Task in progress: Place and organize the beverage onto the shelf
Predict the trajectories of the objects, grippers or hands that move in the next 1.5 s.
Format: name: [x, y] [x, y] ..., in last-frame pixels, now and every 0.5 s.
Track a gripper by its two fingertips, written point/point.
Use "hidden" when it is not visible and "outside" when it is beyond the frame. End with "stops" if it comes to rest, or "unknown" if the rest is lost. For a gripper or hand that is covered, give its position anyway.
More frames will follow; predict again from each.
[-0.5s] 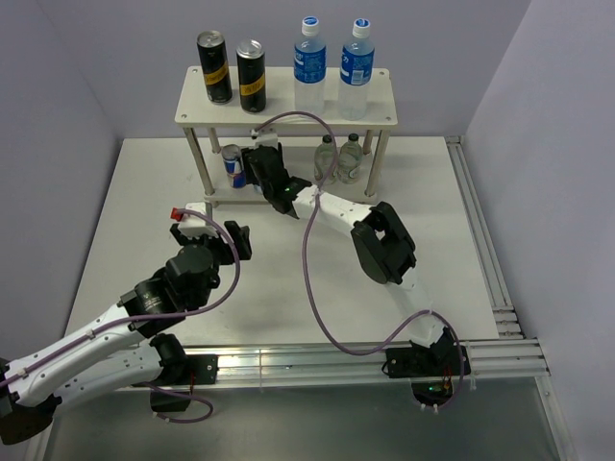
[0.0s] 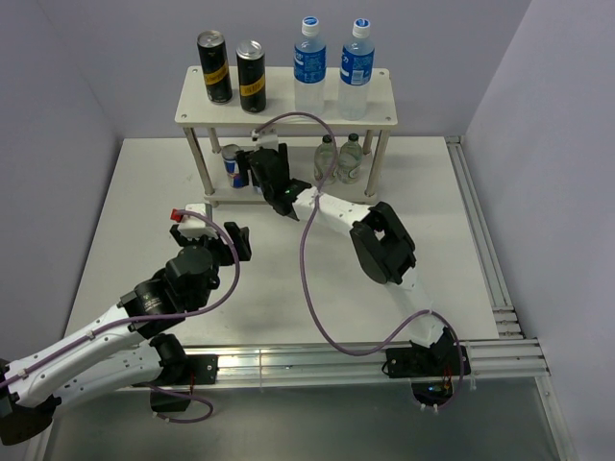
robot's left gripper: [213, 229]/[246, 228] [208, 229]/[242, 225] [217, 223]/[251, 220] [183, 196]/[222, 191]
robot's right gripper: [246, 167]/[274, 161] [258, 197]/[288, 188] [314, 220]/[349, 213] [378, 209]/[413, 205]

